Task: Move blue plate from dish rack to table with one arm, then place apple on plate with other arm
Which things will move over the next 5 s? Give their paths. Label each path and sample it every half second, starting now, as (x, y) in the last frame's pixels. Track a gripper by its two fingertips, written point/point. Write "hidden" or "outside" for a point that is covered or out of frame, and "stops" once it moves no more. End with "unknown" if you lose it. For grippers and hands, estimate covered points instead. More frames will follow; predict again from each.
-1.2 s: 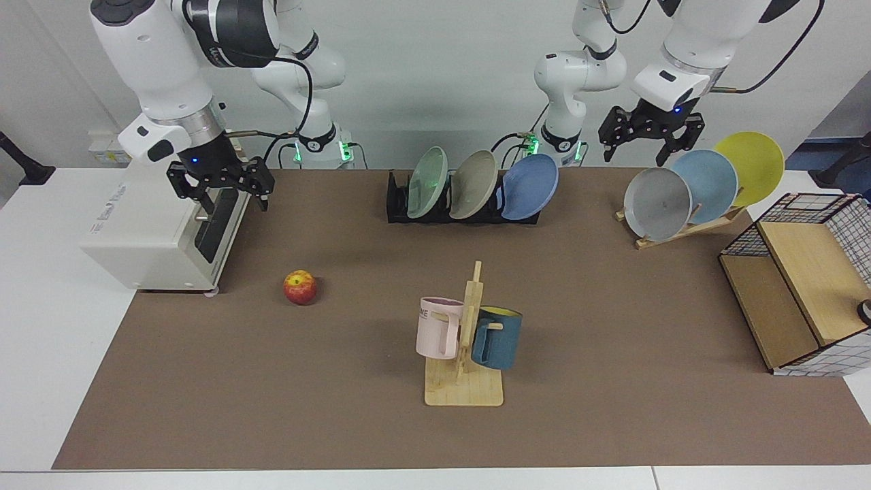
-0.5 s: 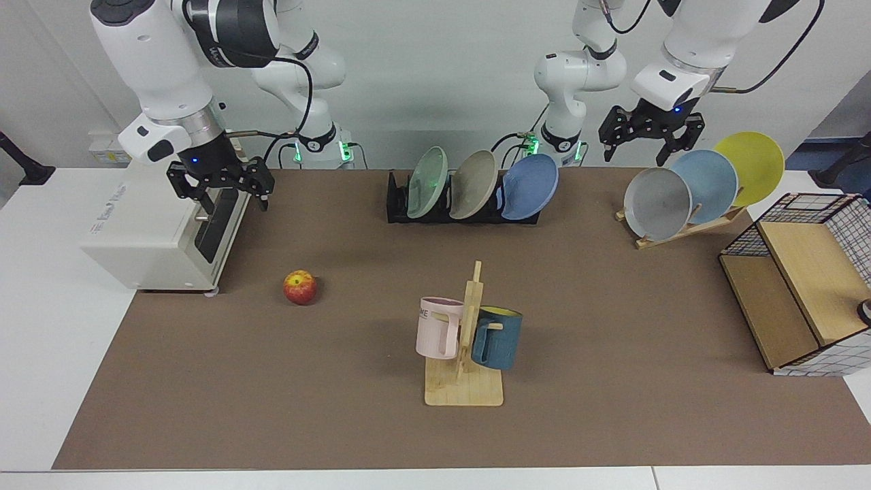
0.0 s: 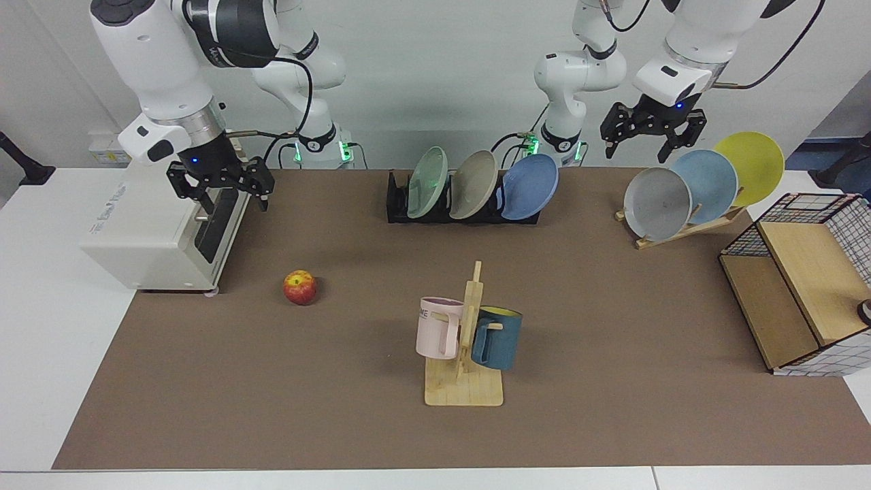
blue plate: (528, 186) (528, 186) (528, 186) (528, 186) (527, 186) (524, 185) (526, 185) (534, 192) (525, 218) (497, 255) (471, 270)
red apple: (299, 287) (299, 287) (299, 287) (299, 287) (299, 287) (299, 287) (299, 287) (298, 287) (293, 282) (281, 271) (277, 254)
left gripper: (207, 212)/(264, 210) (207, 212)/(264, 210) (207, 212)/(264, 210) (212, 214)/(268, 211) (237, 234)/(290, 231) (264, 266)/(311, 263) (274, 285)/(316, 283) (279, 295)/(317, 294) (276, 290)/(312, 290) (263, 279)/(302, 278) (258, 264)/(300, 263)
right gripper: (607, 159)/(661, 162) (592, 160)/(641, 163) (563, 166)/(606, 172) (543, 177)/(581, 184) (536, 181)/(568, 188) (531, 176)/(550, 182) (538, 172)/(547, 176) (550, 178)/(558, 182) (548, 208)/(552, 212) (521, 245)/(522, 252) (497, 259)/(499, 265)

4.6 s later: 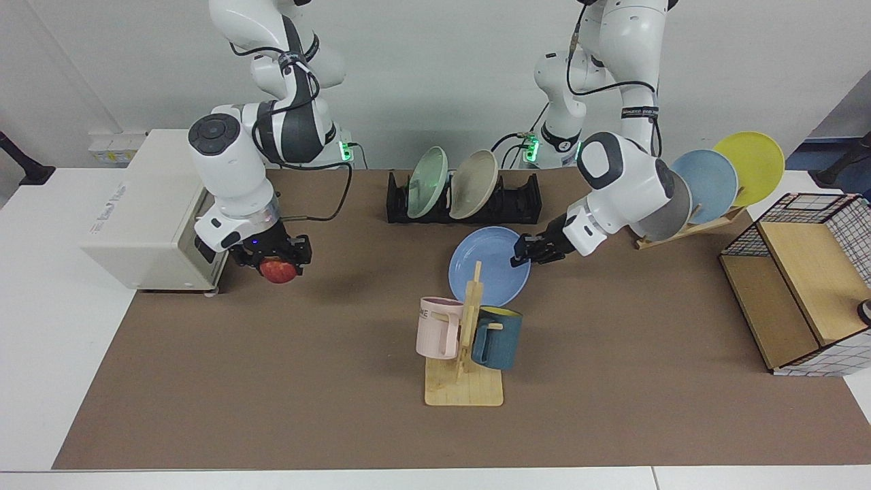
blue plate: (490, 267) (463, 271) (449, 275) stops
red apple: (279, 265) (276, 249) (286, 238) (343, 238) (400, 241) (450, 252) (449, 261) stops
left gripper: (260, 275)/(301, 274) (257, 259)/(299, 258) (267, 248)/(309, 247) (325, 248)/(364, 246) (384, 249)/(419, 249) (434, 259)/(468, 260) (433, 267)/(466, 269) (434, 265)/(469, 268) (428, 262)/(470, 264) (330, 283)/(379, 277) (238, 282)/(292, 271)
right gripper: (513, 259)/(514, 265) (490, 259)/(492, 265) (481, 261)/(494, 268) (536, 228)/(571, 235) (585, 193)/(636, 200) (592, 180)/(642, 187) (596, 180)/(646, 186) (618, 182)/(669, 186) (627, 182)/(677, 186) stops

